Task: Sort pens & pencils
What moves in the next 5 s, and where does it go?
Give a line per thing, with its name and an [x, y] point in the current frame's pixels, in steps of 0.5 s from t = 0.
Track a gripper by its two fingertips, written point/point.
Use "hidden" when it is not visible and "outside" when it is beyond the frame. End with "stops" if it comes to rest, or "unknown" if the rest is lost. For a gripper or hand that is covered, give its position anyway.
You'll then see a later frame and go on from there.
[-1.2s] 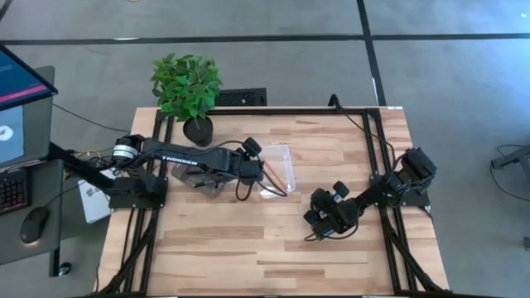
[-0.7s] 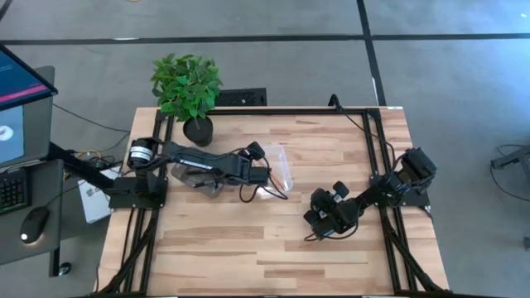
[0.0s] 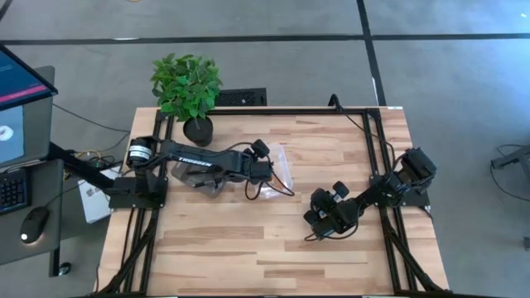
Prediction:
robot's left gripper: [249, 153]/[249, 153] [260, 164]/[258, 165] [261, 158]/[260, 161] [257, 144]/[257, 147] [228, 134]/[229, 137] [206, 130]/[207, 133] [206, 141]/[207, 144] [199, 142]/[201, 145] [198, 149]/[199, 152] stops
robot's right gripper: [314, 196]/[317, 194] [314, 196]/[316, 194] [314, 194]/[316, 192] [314, 172]/[316, 170] [315, 155]/[316, 151] [337, 135]/[339, 133] [341, 136]/[342, 133] [336, 141]/[338, 139] stops

